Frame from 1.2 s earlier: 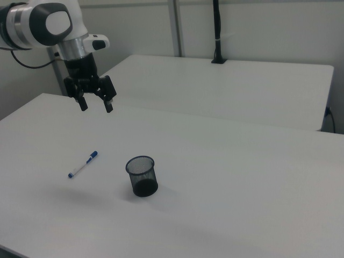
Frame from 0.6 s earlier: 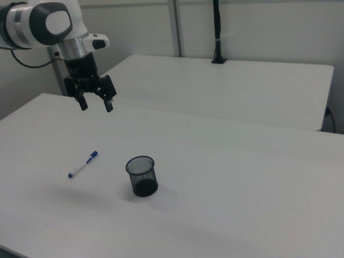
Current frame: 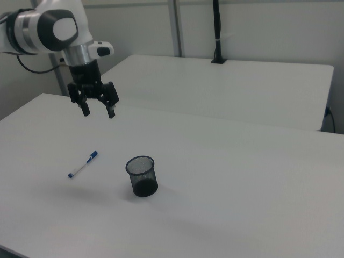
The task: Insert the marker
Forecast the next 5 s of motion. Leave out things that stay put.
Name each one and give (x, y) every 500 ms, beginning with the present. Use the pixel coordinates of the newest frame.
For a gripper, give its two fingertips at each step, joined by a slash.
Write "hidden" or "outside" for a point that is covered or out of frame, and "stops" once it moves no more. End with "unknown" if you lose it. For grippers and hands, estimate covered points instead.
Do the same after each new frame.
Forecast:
blue and white marker: (83, 164) (83, 164) (83, 164) (83, 164) (87, 162) (91, 159) (94, 156) (115, 153) (136, 150) (150, 148) (149, 150)
gripper: (112, 116)/(89, 114) (106, 132)/(84, 131) (102, 146)/(83, 143) (100, 157)/(82, 153) (103, 160)/(89, 157) (99, 159)/(96, 158) (103, 152)/(100, 151) (128, 123)/(126, 121) (154, 126)/(151, 124) (161, 140)/(157, 138) (160, 139)/(157, 138)

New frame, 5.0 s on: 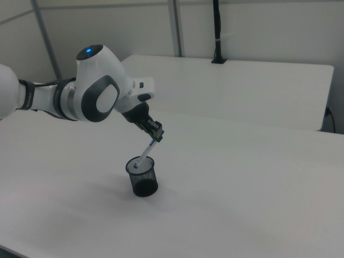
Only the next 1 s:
blue and white marker: (149, 149) (145, 161) (144, 169)
gripper: (160, 139)/(157, 138) (157, 143)/(150, 139) (144, 127)/(126, 120)

